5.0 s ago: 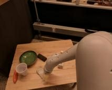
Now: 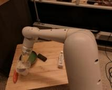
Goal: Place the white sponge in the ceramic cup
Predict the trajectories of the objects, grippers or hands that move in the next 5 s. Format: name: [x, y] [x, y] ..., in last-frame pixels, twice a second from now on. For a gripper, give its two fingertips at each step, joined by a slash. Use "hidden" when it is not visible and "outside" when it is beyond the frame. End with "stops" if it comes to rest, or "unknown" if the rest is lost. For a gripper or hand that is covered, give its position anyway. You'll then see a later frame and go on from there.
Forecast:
white sponge: [24, 65] [23, 65] [22, 66] [22, 66] [21, 67] [20, 67] [19, 68] [19, 68] [18, 69] [17, 69] [16, 70]
robot gripper: [25, 63]/[23, 66] [24, 63]/[22, 66] [23, 63]/[22, 67] [22, 64]/[21, 67] [21, 64]/[20, 67] [20, 65]/[20, 68] [19, 65]/[19, 68] [19, 66]/[18, 69] [18, 66]/[17, 69] [17, 67]/[17, 69] [16, 67]/[16, 70]

